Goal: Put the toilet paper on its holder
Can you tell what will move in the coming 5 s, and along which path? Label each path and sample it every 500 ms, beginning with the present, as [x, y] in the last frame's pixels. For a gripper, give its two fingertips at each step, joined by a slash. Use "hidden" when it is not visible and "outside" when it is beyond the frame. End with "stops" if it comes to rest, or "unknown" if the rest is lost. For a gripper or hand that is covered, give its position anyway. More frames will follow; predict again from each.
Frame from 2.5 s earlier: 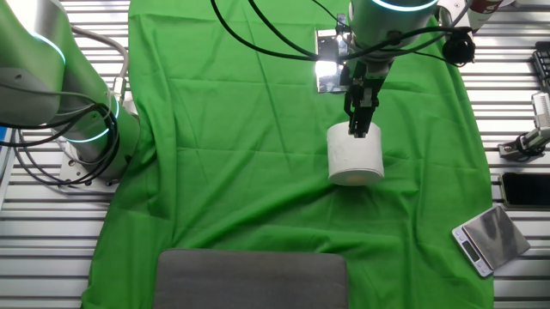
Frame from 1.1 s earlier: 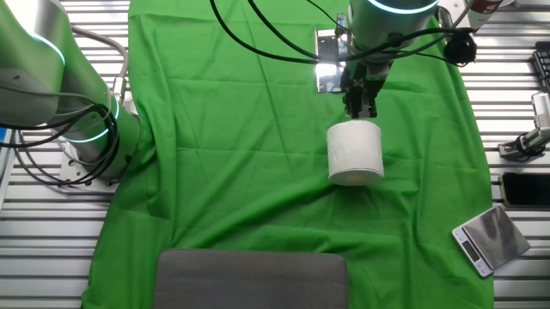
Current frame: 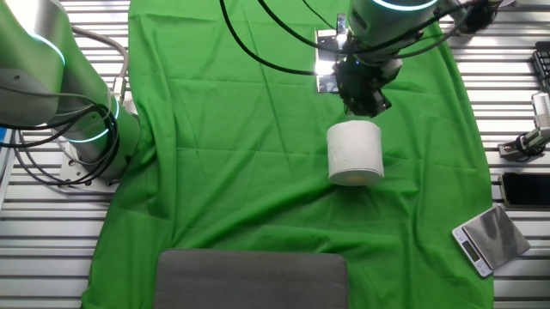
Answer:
gripper: [350, 112]/[350, 112] [350, 112]/[350, 112] [353, 112]/[361, 113] [360, 122]/[382, 120] [357, 133]/[401, 128] [353, 130]/[401, 133] [339, 129]/[388, 136] [332, 132]/[381, 136] [332, 132]/[380, 138] [336, 134]/[374, 138] [333, 144]/[381, 145]

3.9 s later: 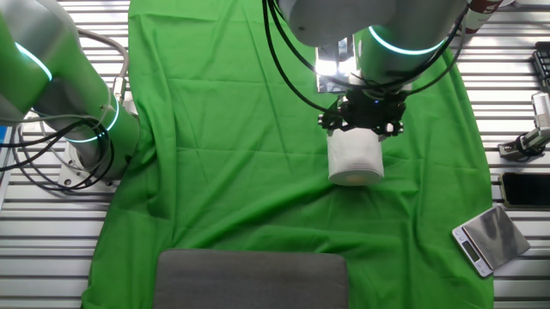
white toilet paper roll: [355, 153] [355, 153] [355, 153] [355, 153] [354, 153] [352, 154] [352, 149] [353, 142] [354, 133] [356, 113] [357, 100]
gripper: [332, 132]/[380, 138] [336, 134]/[374, 139] [333, 141]/[380, 143] [338, 153]/[385, 152] [336, 155]/[383, 154] [333, 157]/[379, 157] [335, 156]/[377, 157] [338, 150]/[376, 153] [340, 130]/[378, 134] [343, 109]/[380, 113] [343, 98]/[379, 103]

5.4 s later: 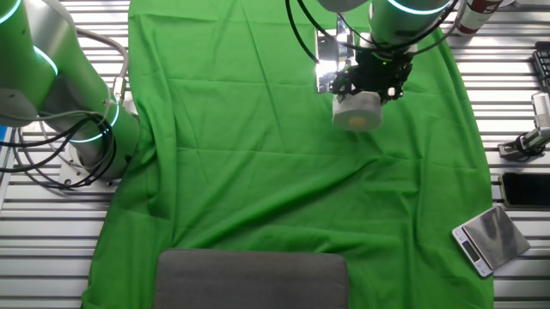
white toilet paper roll: [357, 99] [357, 99] [357, 100] [357, 100] [355, 94] [351, 89] [347, 86] [347, 83] [346, 80] [346, 77] [345, 73]
gripper: [342, 99]/[379, 103] [342, 99]/[379, 103] [342, 100]/[378, 102] [342, 102]/[379, 101] [341, 96]/[377, 97] [334, 94]/[369, 94] [332, 87]/[367, 88] [331, 83]/[366, 85] [331, 82]/[365, 84] [330, 79]/[365, 82] [330, 73]/[365, 76]

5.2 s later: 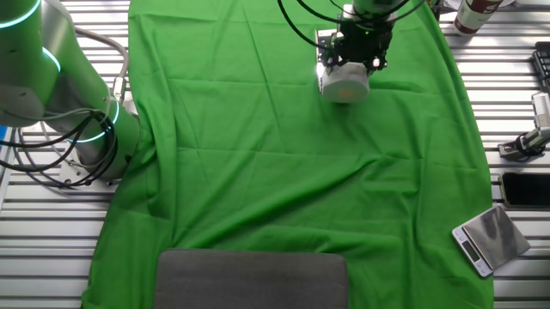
white toilet paper roll: [345, 70] [345, 62] [345, 56] [345, 54] [345, 52] [345, 51] [345, 51] [346, 51] [343, 49] [339, 45] [338, 40]
gripper: [330, 71]/[365, 74] [330, 64]/[365, 66] [330, 56]/[363, 59] [330, 52]/[363, 54] [329, 52]/[363, 54] [329, 53]/[363, 54] [330, 54]/[363, 52] [330, 54]/[363, 52] [328, 53]/[361, 51] [324, 48]/[357, 47] [322, 43]/[355, 43]

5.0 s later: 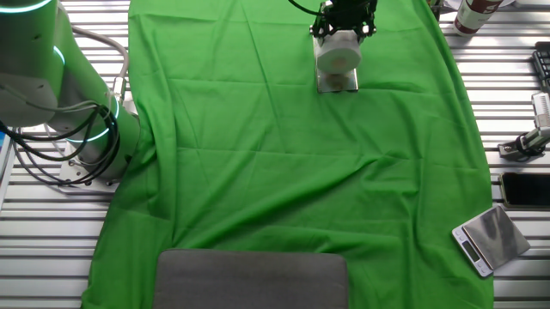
gripper: [322, 43]/[355, 42] [322, 38]/[355, 38] [322, 37]/[355, 37] [322, 38]/[355, 36] [318, 36]/[359, 34] [321, 38]/[358, 35] [324, 39]/[357, 37] [320, 38]/[361, 35] [323, 41]/[365, 37] [327, 51]/[368, 44] [333, 67]/[375, 57]

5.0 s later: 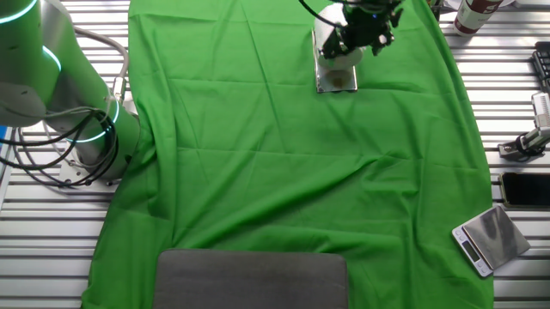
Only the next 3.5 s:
gripper: [332, 64]/[373, 55] [343, 81]/[383, 68] [342, 83]/[384, 71] [341, 78]/[385, 75] [341, 86]/[386, 87] [352, 122]/[396, 117] [358, 138]/[402, 130] [356, 135]/[402, 133]

